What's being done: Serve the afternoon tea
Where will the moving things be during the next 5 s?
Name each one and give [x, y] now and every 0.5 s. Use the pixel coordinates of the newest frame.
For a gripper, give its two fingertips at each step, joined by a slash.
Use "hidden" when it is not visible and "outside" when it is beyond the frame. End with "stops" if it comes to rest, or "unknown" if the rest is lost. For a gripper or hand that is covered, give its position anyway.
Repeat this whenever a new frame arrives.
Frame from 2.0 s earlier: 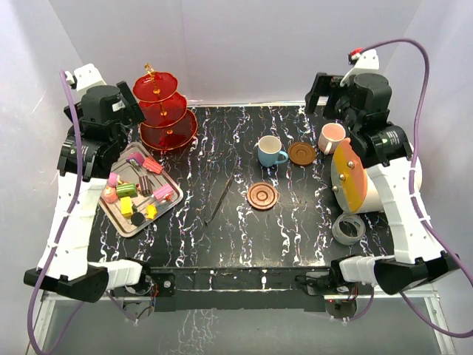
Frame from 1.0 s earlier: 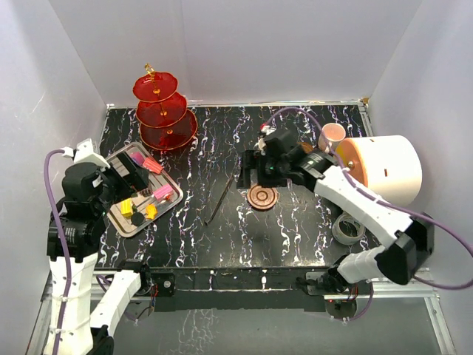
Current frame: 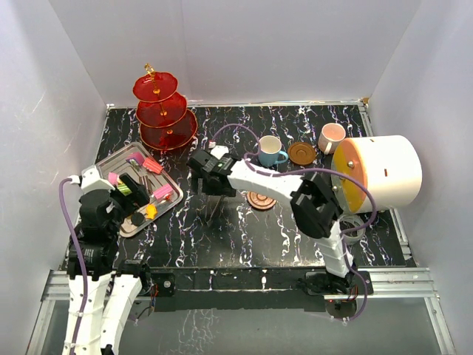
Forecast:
red three-tier cake stand: [165, 114] [165, 114] [165, 114] [165, 114] [165, 114] [165, 114] [165, 114] [175, 117] [193, 133] [202, 144] [203, 150]
dark metal tongs: [221, 197] [224, 196] [241, 195] [251, 194] [250, 195] [250, 195] [250, 195] [250, 195] [250, 195] [253, 195] [262, 203]
light wooden coaster: [262, 196] [264, 196] [274, 197] [283, 196] stops
robot's left gripper: [118, 199]/[143, 185] [119, 206]/[142, 190] [118, 207]/[141, 191] [125, 186]/[150, 174] [130, 111]/[156, 101] [137, 86]/[159, 74] [145, 72]/[153, 68] [154, 73]/[156, 72] [185, 91]/[187, 91] [193, 106]/[194, 106] [195, 114]/[197, 113]
robot's right gripper: [198, 193]/[225, 194] [211, 194]/[236, 194] [240, 198]/[262, 198] [251, 213]/[270, 210] [250, 219]/[272, 214] [248, 217]/[270, 211] [247, 216]/[269, 210] [248, 216]/[271, 211] [249, 214]/[272, 210] [248, 211]/[269, 205] [260, 215]/[270, 212]

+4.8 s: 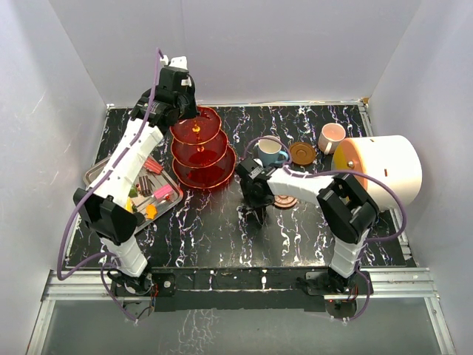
red three-tier cake stand: [201, 147] [208, 155] [215, 161] stops
metal tray of pastries: [133, 189] [133, 189] [133, 189] [133, 189] [133, 189] [133, 189] [133, 189] [134, 190] [140, 196] [155, 206] [160, 209]
dark metal tongs: [256, 195] [274, 220] stops
light wooden coaster: [283, 196] [293, 195] [297, 194] stops
pink roll cake: hidden hidden hidden hidden [115, 180] [115, 180] [115, 180] [115, 180] [123, 185] [138, 192] hidden
robot's left gripper: [194, 111]/[196, 111] [204, 119]/[206, 119] [211, 134]/[226, 134] [184, 129]/[215, 126] [150, 193]/[175, 181] [164, 206]/[177, 200] [171, 198]/[182, 194] [179, 196]/[183, 195] [185, 209]/[188, 207] [198, 230]/[201, 229] [182, 194]/[204, 188]
robot's right gripper: [253, 208]/[265, 205] [274, 232]/[284, 230] [274, 236]/[289, 234] [272, 234]/[289, 232] [271, 232]/[289, 230] [270, 230]/[289, 228] [271, 230]/[289, 228] [271, 230]/[289, 228] [272, 230]/[289, 228] [272, 230]/[290, 228] [271, 224]/[290, 223]

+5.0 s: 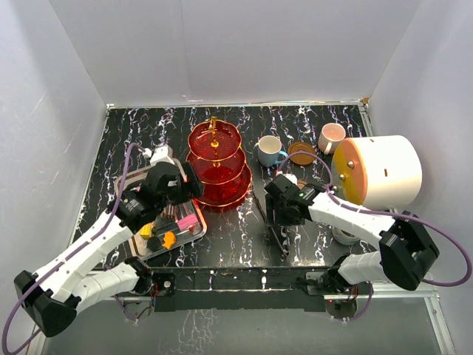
red three-tier cake stand: [217, 163] [217, 163] [217, 163] [229, 161] [234, 160] stops
metal tray of pastries: [160, 209] [160, 209] [160, 209] [160, 209] [160, 209] [160, 209] [160, 209] [160, 209] [160, 209] [166, 204] [171, 200]
pink roll cake: hidden hidden hidden hidden hidden [143, 195] [143, 195] [143, 195] [143, 195] [149, 190] [154, 185]
robot's left gripper: [181, 192]/[203, 185] [175, 180]/[192, 171] [194, 169]/[199, 166] [212, 161]/[217, 158] [208, 162]/[223, 155] [183, 162]/[207, 153] [118, 205]/[138, 183] [116, 231]/[127, 206] [119, 231]/[121, 208] [129, 218]/[128, 199] [130, 217]/[131, 193]
robot's right gripper: [271, 224]/[290, 223] [273, 218]/[291, 219] [282, 210]/[300, 213] [286, 208]/[304, 212] [277, 221]/[302, 224] [275, 230]/[302, 231] [275, 230]/[302, 230] [272, 231]/[298, 229] [271, 229]/[297, 228] [271, 231]/[298, 229] [275, 234]/[302, 232]

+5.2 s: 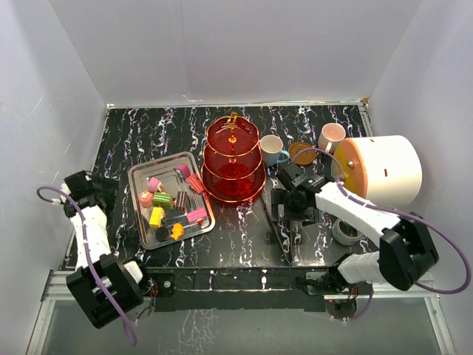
dark metal tongs: [281, 227] [281, 227] [280, 227] [279, 228] [278, 228] [279, 224] [285, 211] [280, 205] [265, 210] [241, 211] [207, 205]
robot's left gripper: [114, 212]/[119, 186] [112, 199]/[129, 178] [124, 205]/[142, 186] [125, 202]/[144, 184] [126, 201]/[145, 184] [126, 201]/[145, 184] [126, 201]/[145, 184] [126, 199]/[144, 180] [118, 187]/[138, 167] [118, 166]/[144, 154] [93, 172]/[121, 156]
robot's right gripper: [276, 223]/[304, 224] [272, 233]/[300, 234] [271, 240]/[298, 235] [269, 236]/[291, 233] [271, 237]/[291, 234] [273, 236]/[289, 235] [278, 222]/[292, 222] [280, 206]/[294, 207] [267, 217]/[279, 215] [242, 222]/[252, 216] [209, 216]/[220, 210]

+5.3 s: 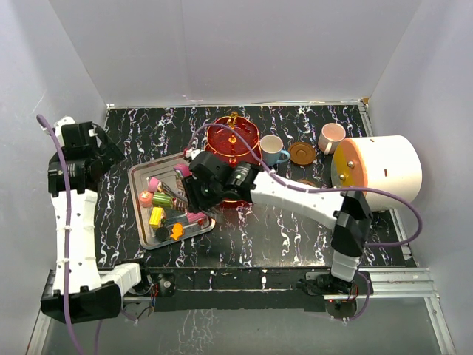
dark metal tongs: [188, 202] [181, 197] [176, 192] [176, 190] [175, 188] [186, 203] [198, 218] [195, 219] [191, 220] stops
pink roll cake: [155, 185] [155, 185] [155, 185] [156, 183] [157, 182] [169, 198] [181, 215] [179, 215] [175, 214] stops
robot's left gripper: [88, 176]/[114, 156] [90, 186]/[116, 166] [91, 187]/[118, 169] [95, 197]/[122, 180] [95, 203]/[121, 186] [95, 210]/[119, 191] stops
robot's right gripper: [190, 210]/[201, 204] [174, 206]/[186, 202] [171, 200]/[183, 197] [167, 201]/[179, 198] [170, 198]/[178, 196] [182, 199]/[190, 195] [200, 226]/[210, 219] [196, 229]/[207, 221] [193, 229]/[205, 221] stops

